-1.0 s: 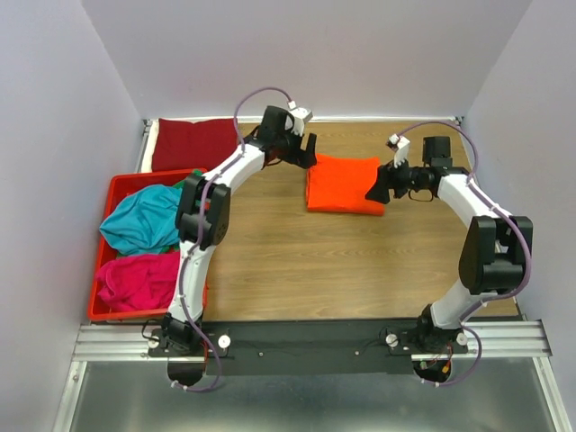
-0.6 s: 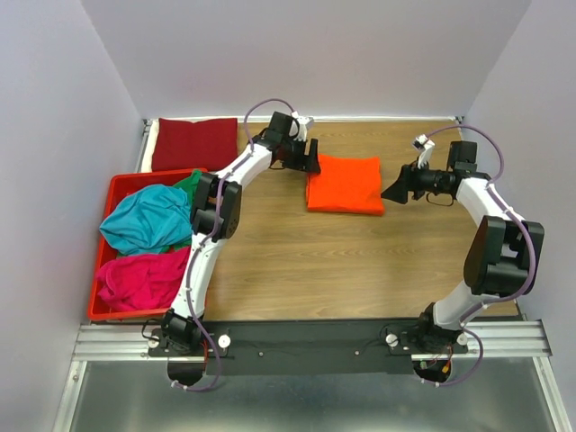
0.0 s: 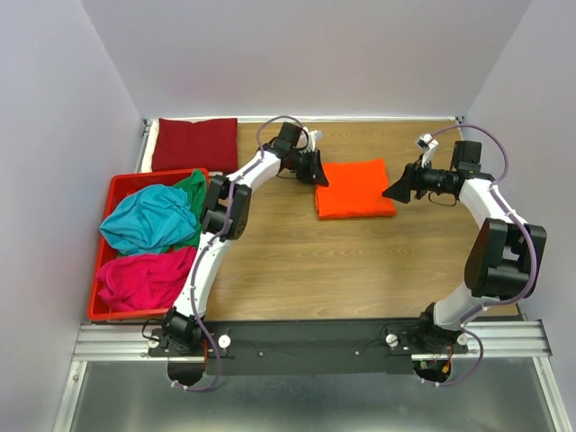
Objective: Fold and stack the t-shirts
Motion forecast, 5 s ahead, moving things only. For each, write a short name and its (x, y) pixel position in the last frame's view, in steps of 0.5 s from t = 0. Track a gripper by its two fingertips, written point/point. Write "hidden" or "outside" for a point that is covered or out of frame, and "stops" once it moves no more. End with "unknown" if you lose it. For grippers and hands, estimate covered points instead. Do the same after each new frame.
folded orange t-shirt: (355, 189) (322, 180) (285, 168) (258, 158) (244, 150) (232, 143) (220, 131) (213, 129) (205, 136) stops
robot's left gripper: (326, 185)/(327, 185) (308, 179)/(308, 179) (250, 162)/(250, 162) (234, 144)/(234, 144) (226, 132)/(226, 132) (219, 121)/(219, 121) (214, 110)/(214, 110) (202, 109)/(202, 109) (158, 122)/(183, 124) (137, 72)/(170, 67) (206, 115)/(210, 114)
robot's right gripper: (383, 193)/(393, 185) (388, 192)/(398, 186) (388, 194)/(397, 187) (388, 196)/(396, 189) (387, 198)/(395, 192) (386, 201)/(394, 194) stops

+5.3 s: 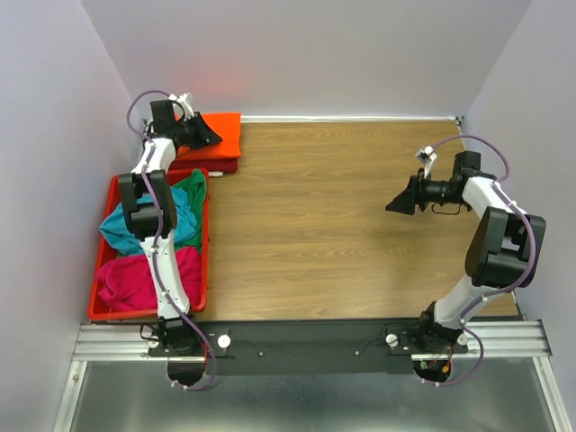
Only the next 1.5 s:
robot's left gripper: (217, 139)/(219, 139) (211, 141)/(215, 139) (179, 103)/(202, 107) (162, 155)/(197, 160)
robot's right gripper: (386, 207)/(393, 201) (386, 207)/(393, 201) (390, 206)/(400, 198) (428, 182)/(459, 179)

